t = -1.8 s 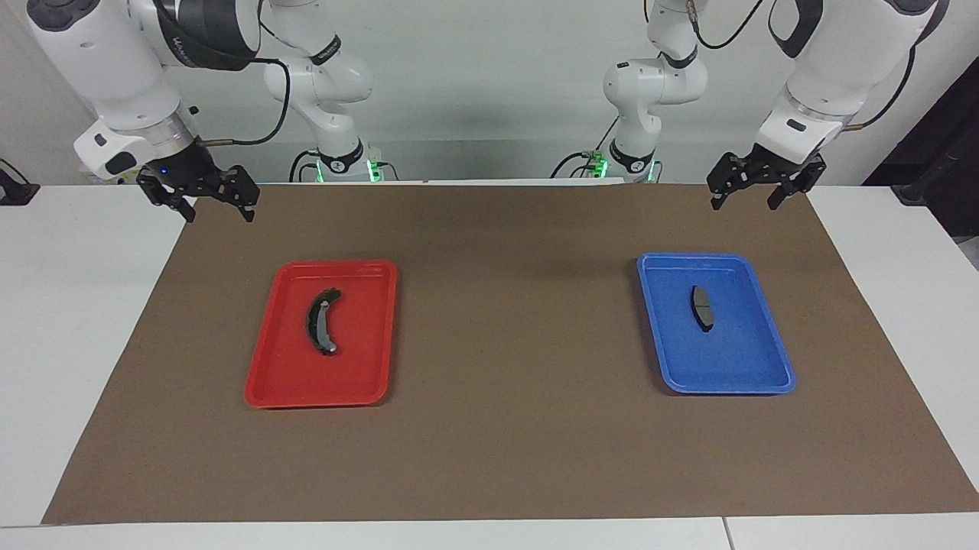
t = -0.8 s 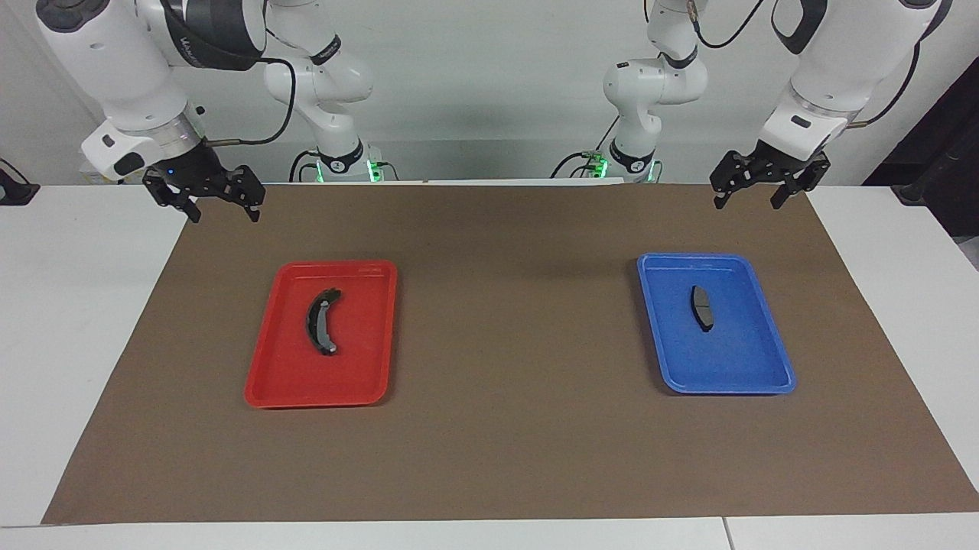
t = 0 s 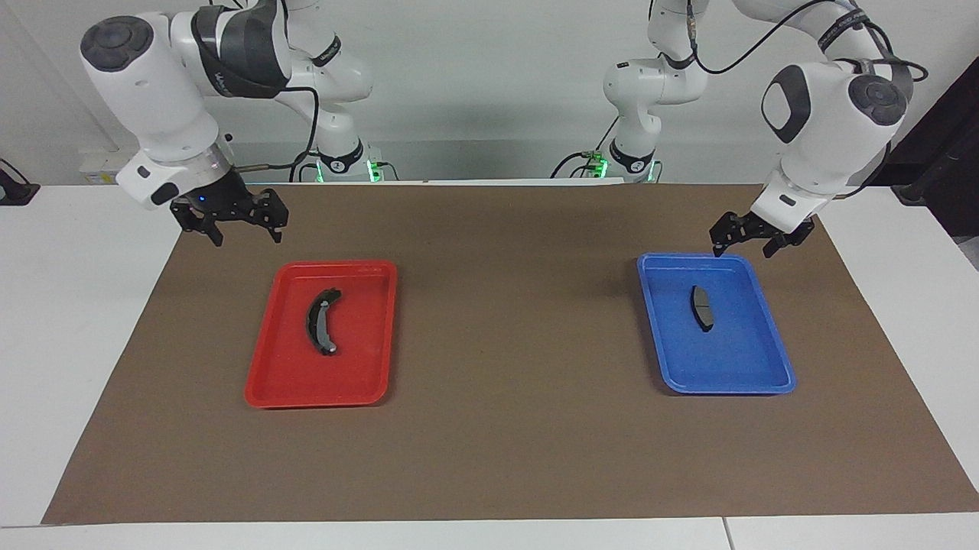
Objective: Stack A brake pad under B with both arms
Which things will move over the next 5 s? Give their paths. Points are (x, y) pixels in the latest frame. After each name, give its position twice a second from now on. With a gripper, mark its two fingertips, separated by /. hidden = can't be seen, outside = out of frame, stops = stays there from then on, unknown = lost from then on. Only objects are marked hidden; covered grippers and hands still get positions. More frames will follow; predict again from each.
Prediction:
curved dark brake shoe: (323, 321) (323, 321) (323, 321) (323, 321) (323, 321) (323, 321) (323, 321) (323, 321) (316, 317) (297, 308) (283, 302)
small grey brake pad: (702, 307) (702, 307) (702, 307) (702, 307) (703, 307) (704, 307) (679, 307) (608, 290) (541, 277) (502, 290) (481, 308)
robot's left gripper: (721, 252)/(767, 252) (699, 281)/(741, 281) (687, 302)/(727, 303) (683, 311)/(721, 312) (692, 312)/(711, 313) (703, 310)/(720, 310) (696, 309)/(715, 309) (593, 293)/(612, 291) (529, 276)/(548, 274) (484, 295)/(502, 292) (471, 313)/(488, 311)
robot's right gripper: (221, 241)/(276, 239) (248, 289)/(298, 285) (291, 314)/(335, 309) (299, 326)/(340, 321) (301, 326)/(337, 322) (301, 325)/(333, 322) (305, 326)/(330, 323) (308, 326)/(327, 323) (305, 323)/(325, 320) (287, 308)/(308, 305) (271, 304)/(292, 301)

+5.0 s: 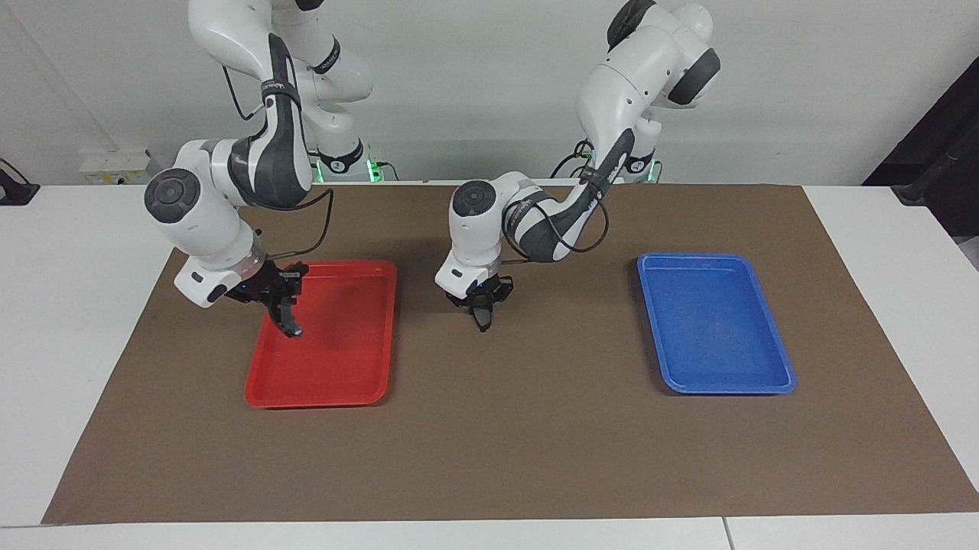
curved dark brake shoe: (283, 302) (286, 302) (289, 302) (299, 301) (355, 295) (433, 292) (480, 310) (481, 314) stops
robot's left gripper: (471, 314)/(488, 311) (471, 315)/(488, 313) (472, 325)/(498, 321) (485, 328)/(524, 319) (556, 284)/(605, 277) (682, 224)/(736, 219) (733, 200)/(784, 196) (729, 207)/(779, 203) stops
robot's right gripper: (271, 304)/(293, 301) (273, 304)/(295, 301) (277, 304)/(298, 301) (285, 305)/(306, 301) (336, 296)/(358, 293) (416, 295)/(437, 292) (462, 315)/(481, 312) (460, 321)/(479, 318) (463, 322)/(481, 319) (467, 320)/(486, 317) (470, 318)/(488, 314)

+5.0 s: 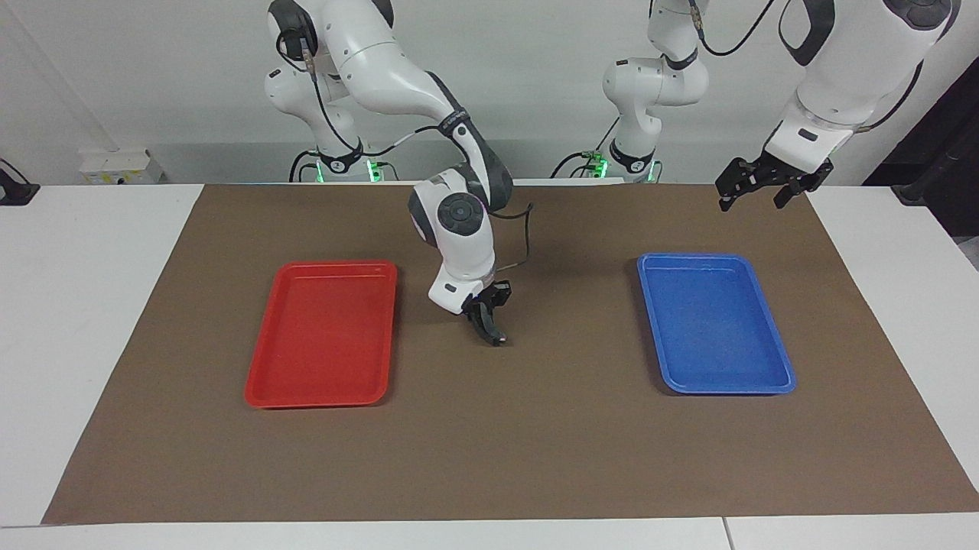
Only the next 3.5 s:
robot's right gripper: (470, 318)/(488, 314) (468, 319)/(486, 316) (466, 318)/(492, 312) (458, 310)/(499, 302) (355, 286)/(403, 283) (261, 233)/(312, 238) (224, 224)/(277, 227) (208, 218)/(260, 223)

